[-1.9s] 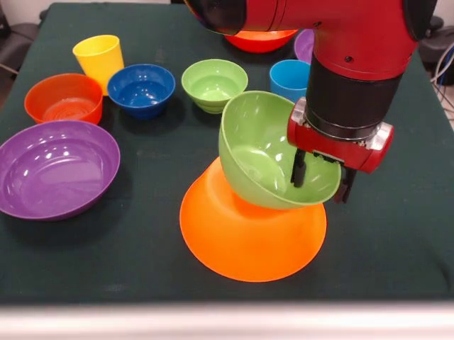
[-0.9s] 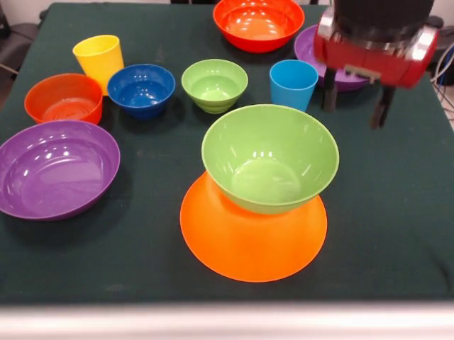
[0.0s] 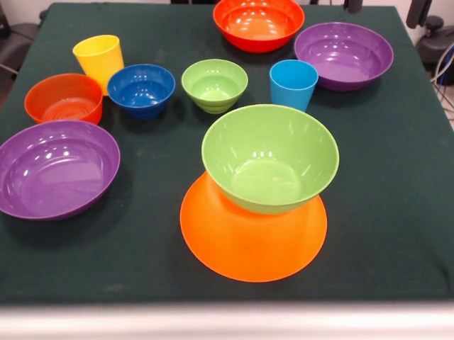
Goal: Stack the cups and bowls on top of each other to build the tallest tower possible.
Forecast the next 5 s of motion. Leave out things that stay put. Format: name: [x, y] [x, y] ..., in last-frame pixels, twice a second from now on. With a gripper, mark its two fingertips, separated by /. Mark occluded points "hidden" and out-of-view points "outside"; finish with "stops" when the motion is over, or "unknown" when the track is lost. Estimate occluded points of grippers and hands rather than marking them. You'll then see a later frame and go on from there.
shallow purple bowl: [344, 57] [344, 57] [344, 57] [344, 57] [344, 57] [344, 57] [344, 57] [342, 54] [340, 49] [337, 46] [328, 42]
glossy red-orange bowl: [259, 21] [259, 21] [259, 21] [259, 21] [259, 21] [259, 21] [259, 21] [259, 21] [257, 20] [254, 18] [248, 16]
red gripper with black fingers: [353, 12]/[414, 27] [349, 34]/[408, 47] [346, 58]/[395, 67] [345, 59]/[388, 67] [349, 58]/[388, 67] [353, 62]/[391, 70] [344, 72]/[379, 80] [336, 77]/[369, 86] [338, 74]/[370, 87] [340, 71]/[364, 82] [342, 63]/[358, 72]

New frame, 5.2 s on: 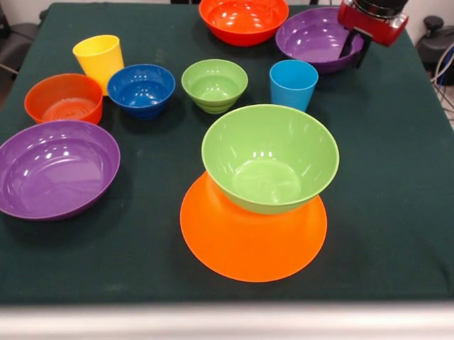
shallow purple bowl: [323, 40] [325, 36] [333, 34] [358, 27] [384, 21] [406, 28] [411, 41] [410, 41] [410, 39] [409, 57] [405, 91]
red gripper with black fingers: [343, 59]/[356, 67] [350, 50]/[362, 58] [365, 42]/[375, 50] [393, 33]/[405, 42] [425, 24]/[438, 33] [453, 33]/[453, 42] outside outside outside outside outside

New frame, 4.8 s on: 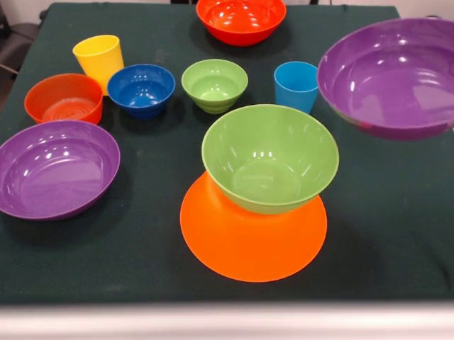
shallow purple bowl: [407, 79] [403, 110] [404, 117] [403, 115] [386, 112] [370, 115] [353, 124] [335, 128] [331, 130] [306, 142] [271, 153]
red gripper with black fingers: outside outside outside outside [436, 144]/[451, 158] [428, 149]/[443, 164] [409, 158]/[426, 174] [391, 163]/[408, 179] [387, 165]/[403, 181] [362, 177]/[378, 193] [322, 191]/[336, 207]

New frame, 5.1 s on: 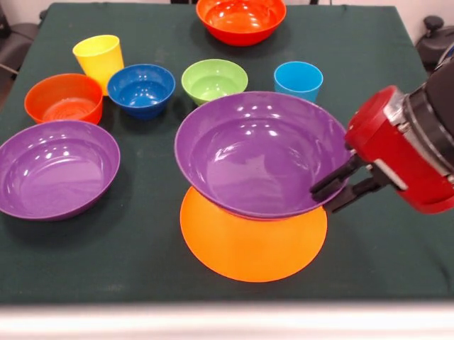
large green bowl: hidden hidden hidden [268, 161] [268, 161] [268, 161] [268, 161] [267, 161] [263, 163] stops
shallow purple bowl: [264, 155] [256, 157] [269, 156] [276, 155] [274, 151] [267, 145] [267, 144] [270, 144] [273, 146] [270, 142] [264, 147]
red gripper with black fingers: [314, 194]/[327, 210] [308, 195]/[321, 210] [319, 195]/[332, 209] [326, 192]/[339, 207] [323, 188]/[337, 202] [316, 182]/[330, 195] [316, 180]/[329, 194] [318, 180]/[331, 194] [321, 181]/[335, 194] [319, 177]/[332, 190] [296, 161]/[329, 193]

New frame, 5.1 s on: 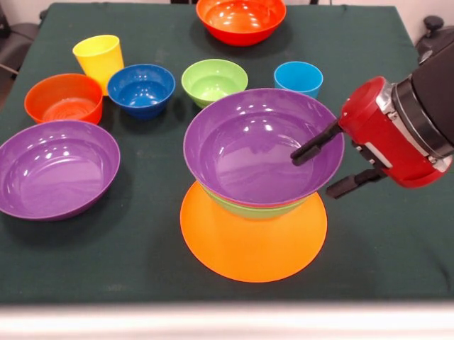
red gripper with black fingers: [294, 159]/[329, 193] [296, 153]/[331, 188] [308, 149]/[341, 184] [312, 150]/[346, 183] [315, 152]/[350, 184] [319, 149]/[356, 181] [323, 146]/[361, 179] [324, 145]/[363, 178] [336, 135]/[379, 168] [349, 123]/[396, 154] [339, 116]/[387, 146]

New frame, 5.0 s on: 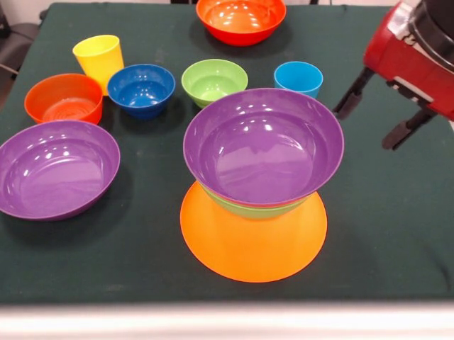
red gripper with black fingers: [338, 115]/[386, 145] [310, 118]/[356, 149] [286, 122]/[333, 153] [271, 113]/[314, 144] [251, 100]/[292, 132] [239, 100]/[278, 131] [243, 109]/[282, 138] [249, 116]/[288, 143] [251, 128]/[290, 155] [252, 136]/[292, 161] [254, 137]/[294, 162]

